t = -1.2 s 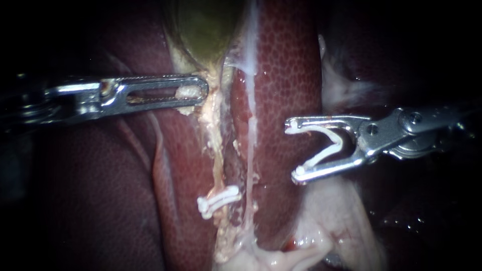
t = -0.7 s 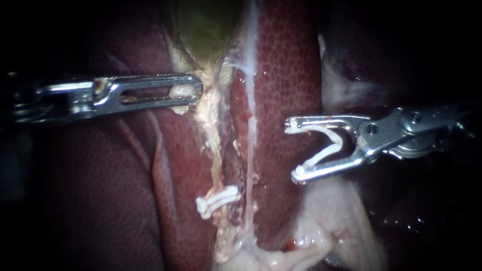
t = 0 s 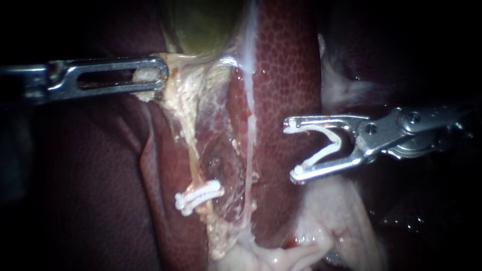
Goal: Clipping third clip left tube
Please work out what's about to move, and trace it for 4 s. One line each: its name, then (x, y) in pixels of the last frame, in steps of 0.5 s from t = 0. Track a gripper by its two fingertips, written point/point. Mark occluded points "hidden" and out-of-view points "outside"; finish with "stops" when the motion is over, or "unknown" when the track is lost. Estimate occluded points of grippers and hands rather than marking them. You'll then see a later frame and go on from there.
white surgical clip: (314, 146) (308, 147) (267, 151) (228, 157) (203, 165) (192, 168) (184, 169) stops
right gripper: (284, 120)/(291, 179) (278, 121)/(285, 180) (239, 128)/(243, 180) (204, 135)/(207, 184) (178, 141)/(183, 190) (166, 148)/(174, 195) (158, 152)/(167, 198) (157, 154)/(165, 191) (154, 162)/(158, 182)

